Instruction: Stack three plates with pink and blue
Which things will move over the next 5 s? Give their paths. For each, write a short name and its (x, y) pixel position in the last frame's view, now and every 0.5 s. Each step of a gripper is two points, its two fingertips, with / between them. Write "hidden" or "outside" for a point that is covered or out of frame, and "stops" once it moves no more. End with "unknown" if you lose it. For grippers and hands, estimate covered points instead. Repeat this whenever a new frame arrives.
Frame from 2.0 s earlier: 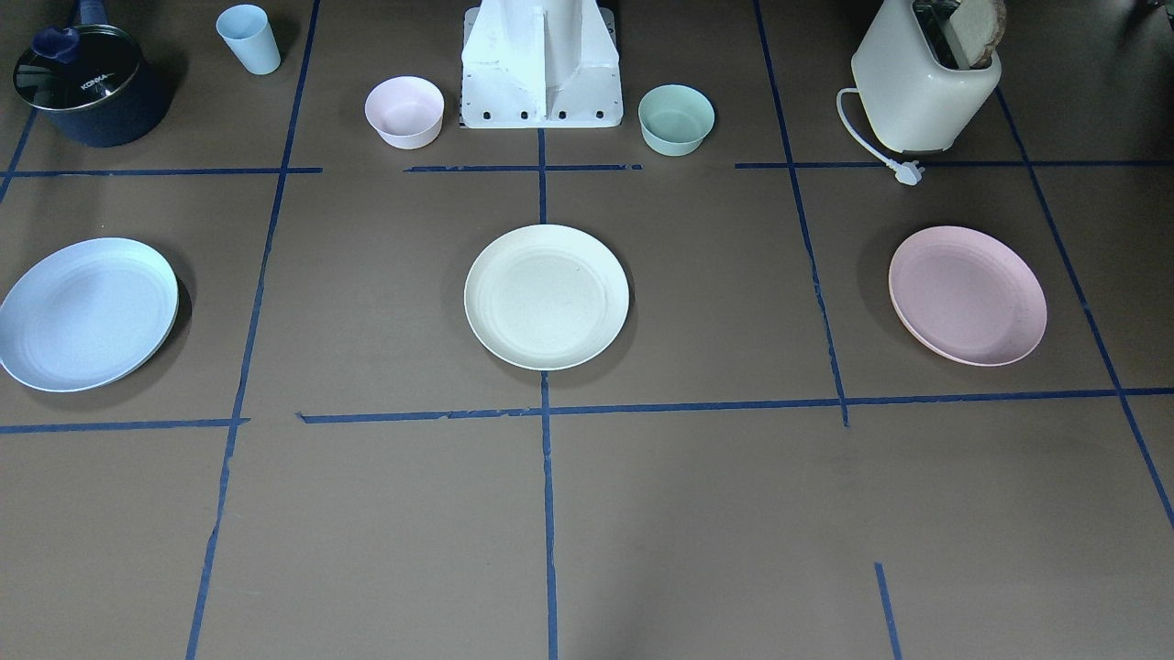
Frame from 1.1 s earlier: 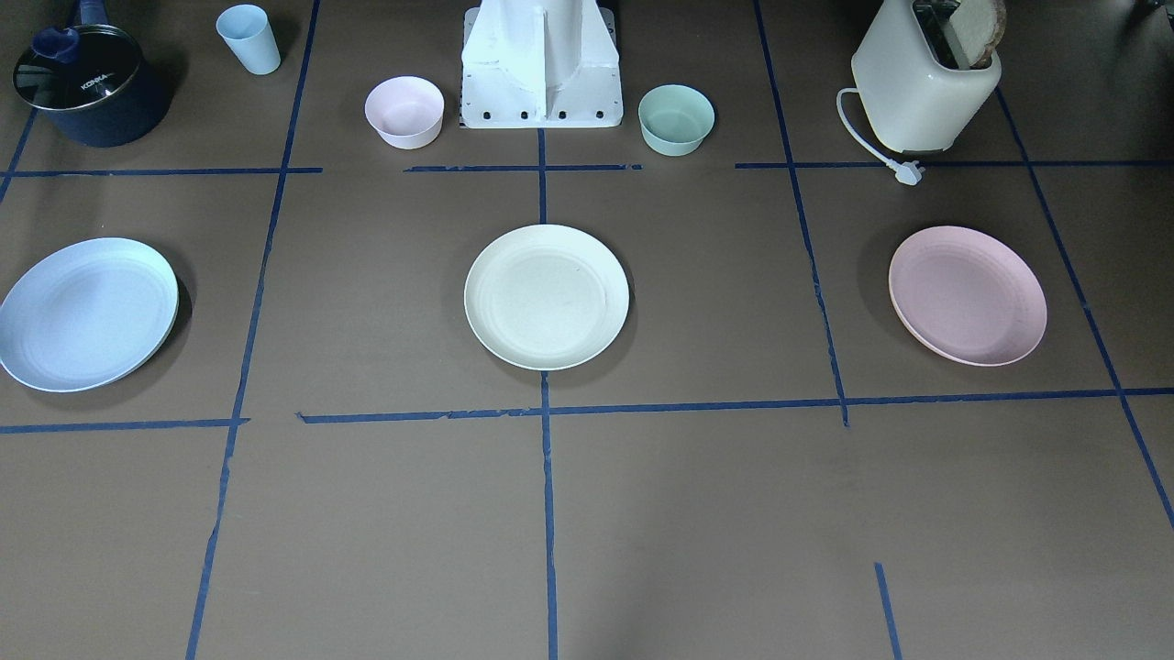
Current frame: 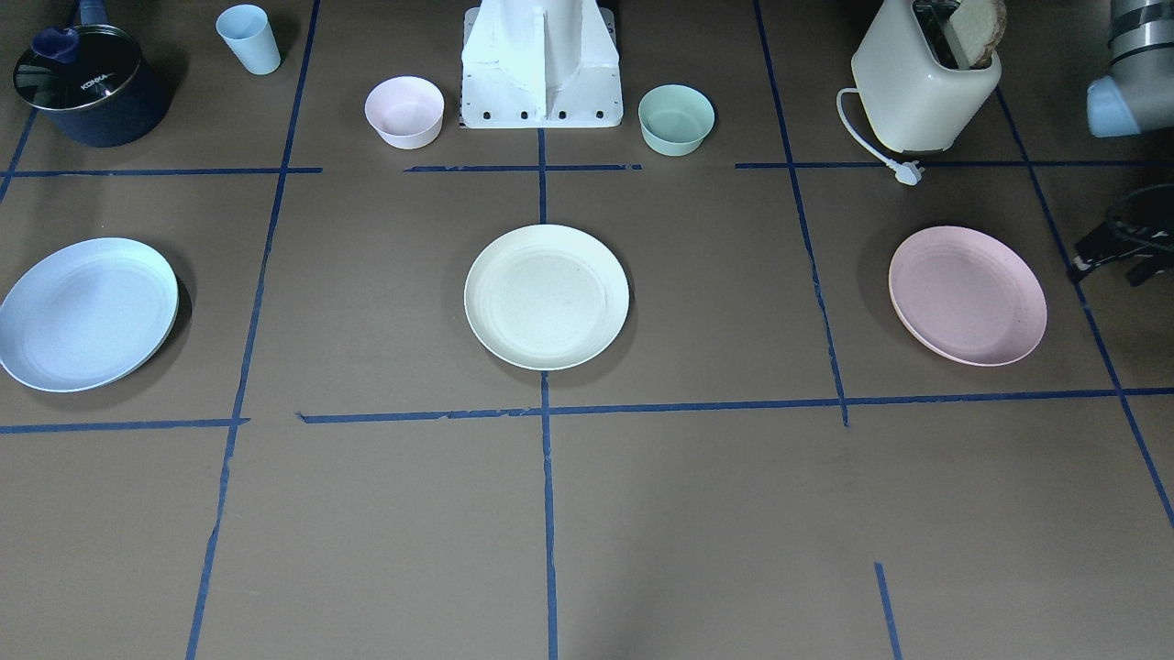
pink plate: (967, 295) (967, 295) (943, 297) (903, 301) (863, 304) (767, 301) (623, 292) (558, 289) (552, 291) stops
right gripper: (1071, 271)/(1079, 284) (1031, 281)/(1042, 293) (995, 286)/(1006, 298) (963, 288)/(972, 299) (931, 290)/(937, 300) (840, 286)/(845, 295) (699, 276)/(703, 283) (666, 270)/(671, 280) (715, 267)/(721, 282) (761, 264)/(769, 284) outside

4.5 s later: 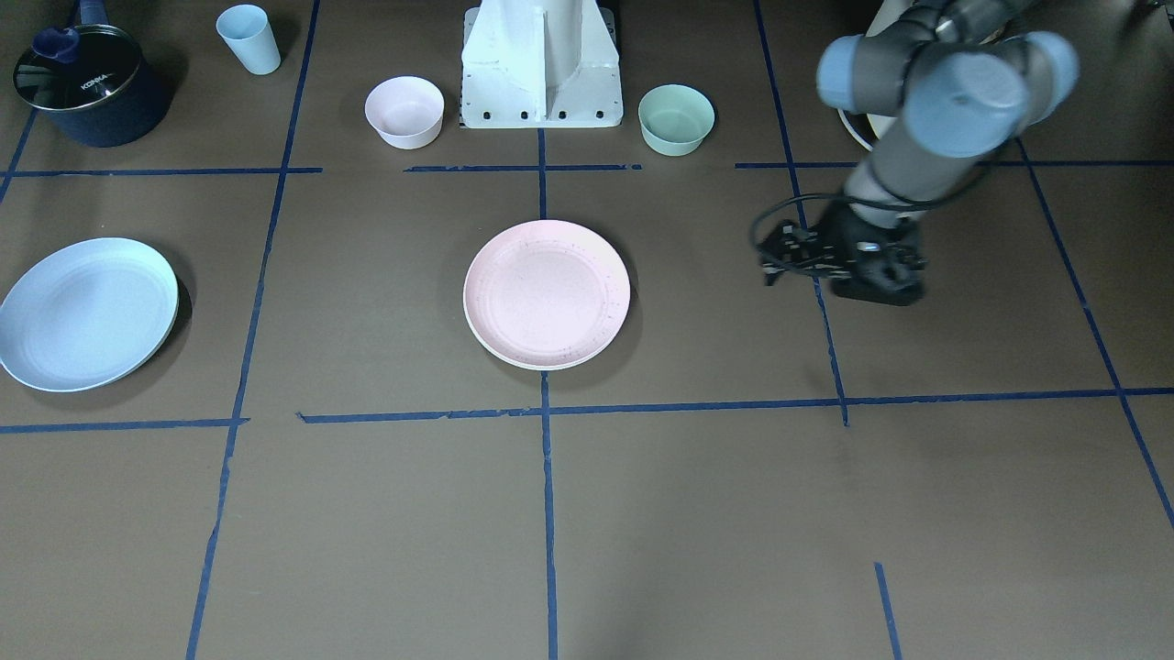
light blue plate: (86, 313) (86, 313) (86, 313) (86, 313) (86, 313) (89, 312) (103, 305) (117, 299) (206, 311) (300, 321) (481, 298)
left gripper: outside outside outside outside outside (27, 302)/(8, 314) (40, 301)/(27, 310) (54, 301)/(47, 306) (137, 305)/(130, 312) (225, 308)/(218, 316) (409, 280)/(403, 289)

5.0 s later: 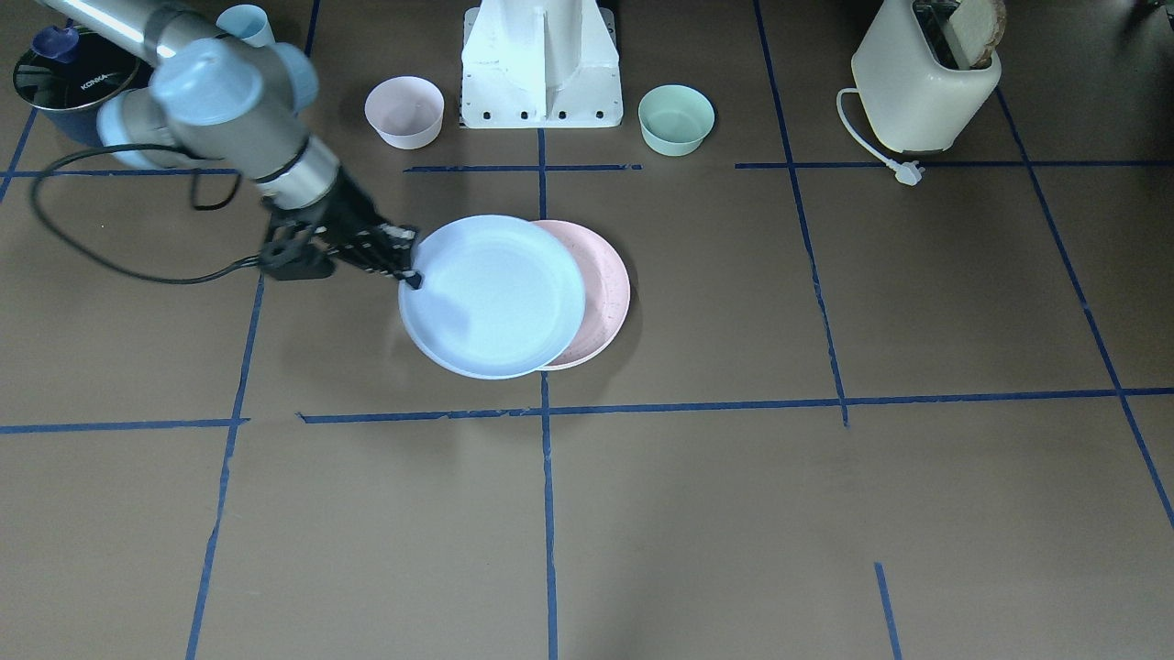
light blue plate: (492, 297) (513, 295) (534, 293) (545, 292) stops
left gripper: (420, 279)/(415, 288) (434, 270)/(428, 286) (448, 261)/(441, 283) (455, 257)/(448, 282) outside outside outside outside outside outside outside

